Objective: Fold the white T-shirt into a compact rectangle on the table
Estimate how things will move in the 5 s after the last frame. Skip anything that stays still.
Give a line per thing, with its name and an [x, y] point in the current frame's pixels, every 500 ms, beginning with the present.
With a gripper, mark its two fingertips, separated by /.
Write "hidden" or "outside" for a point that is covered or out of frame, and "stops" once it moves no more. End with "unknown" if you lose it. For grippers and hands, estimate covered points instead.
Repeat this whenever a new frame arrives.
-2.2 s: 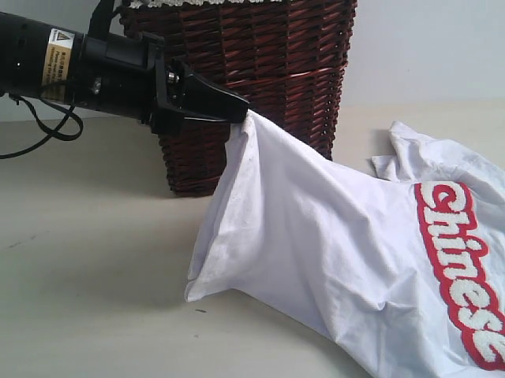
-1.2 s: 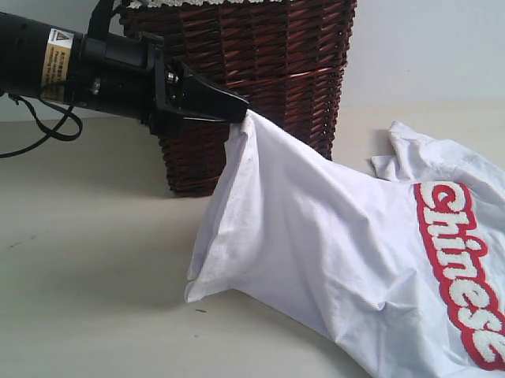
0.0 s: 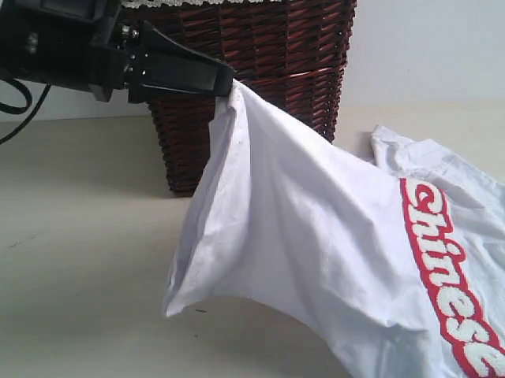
white T-shirt with red lettering: [347, 235] [359, 262] [369, 283] [369, 283] [369, 283] [369, 283] [367, 280] [376, 276] [402, 280] stops
robot's left gripper: [232, 84]/[233, 84] [210, 135]/[233, 156] [150, 237]/[163, 288] [155, 272]/[165, 299] [193, 174]/[193, 175] [150, 265]/[163, 296] [159, 283]/[159, 285] [271, 308]/[270, 310] [304, 358]/outside [245, 304]/[253, 343] [234, 366]/outside

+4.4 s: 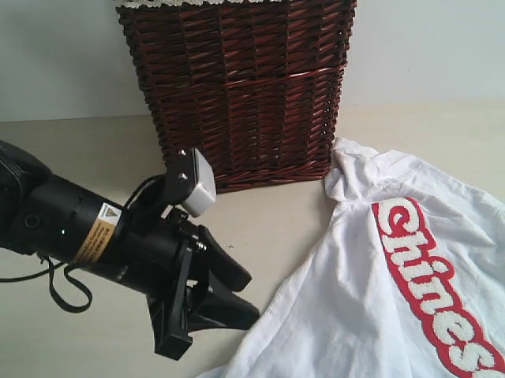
white T-shirt with red lettering: [402, 280] [402, 280] [402, 280] [394, 279] [352, 275] [319, 271] [318, 272] [317, 274] [317, 274] [332, 272] [341, 269]
robot's left gripper: [252, 285]/[259, 325] [235, 359]/outside outside outside [180, 182]/[180, 182] [124, 148]/[134, 153] [127, 231]/[143, 245] [159, 303]/[150, 358] [155, 340]/outside [160, 316]/[159, 322] [197, 278]/[197, 281]

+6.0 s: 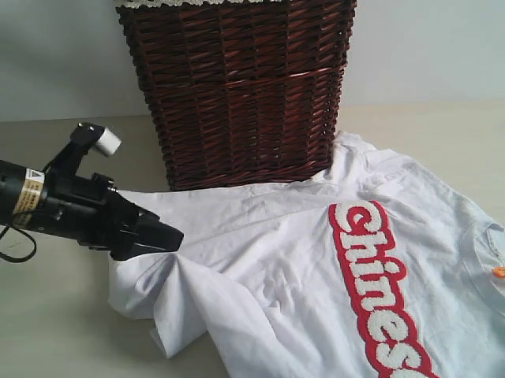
white T-shirt with red lettering: [335, 269] [333, 269] [331, 269] [331, 269] [331, 269] [331, 270] [331, 271] [329, 272] [319, 275] stops
robot's left gripper: [163, 225]/[185, 244] [132, 292]/[147, 324] [134, 357]/outside [164, 354]/outside [179, 344]/[187, 359] [179, 317]/[180, 318] [163, 298]/[163, 298] [158, 305]/[159, 304] outside outside [145, 199]/[141, 149]

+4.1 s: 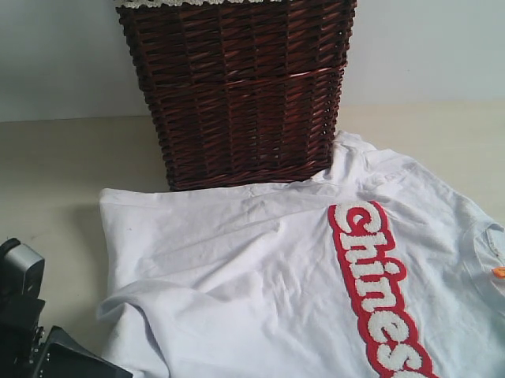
white T-shirt with red lettering: [317, 276] [317, 276] [317, 276] [317, 276] [317, 276] [317, 276] [317, 276] [323, 276] [331, 277] stops
robot's left gripper: outside outside [139, 158]/[137, 110] [144, 209]/[147, 210] [253, 253]/[253, 254] [327, 278]/[327, 278] [300, 229]/[300, 229] [269, 317]/[269, 317] [316, 303]/[316, 304] [224, 167]/[224, 167] [115, 241]/[115, 242]

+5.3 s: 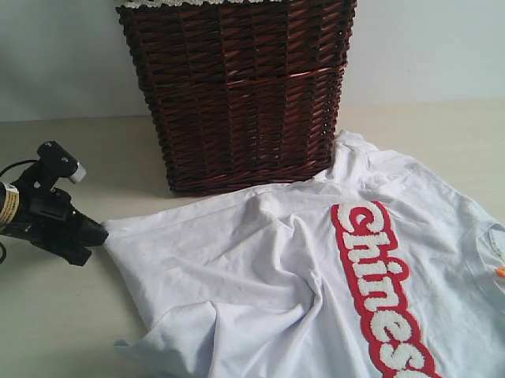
robot's left gripper: [101, 229]/[109, 238] [96, 204]/[107, 226] [111, 192]/[119, 212] [106, 153]/[106, 153] [138, 205]/[142, 212] outside outside outside outside [70, 320]/[70, 321] [94, 336]/[98, 352]

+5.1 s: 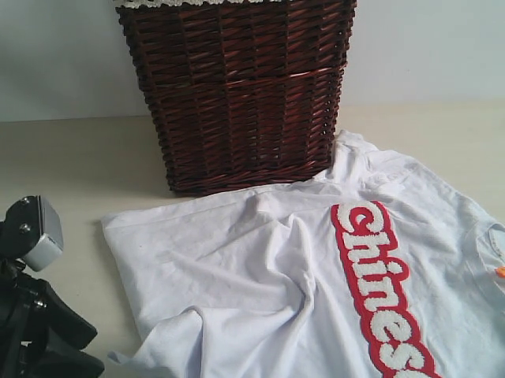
robot's left gripper: [90, 337]/[97, 373] [103, 343]/outside [129, 357]/outside outside [145, 314]/[145, 315] [115, 358]/[115, 359] [117, 345]/[117, 347] [117, 341]/[117, 342] [116, 339]/[117, 340] [115, 313]/[116, 314] [115, 310]/[115, 311]
robot's right gripper: outside outside outside outside outside outside outside outside outside [445, 182]/[445, 181] [403, 260]/[404, 260]

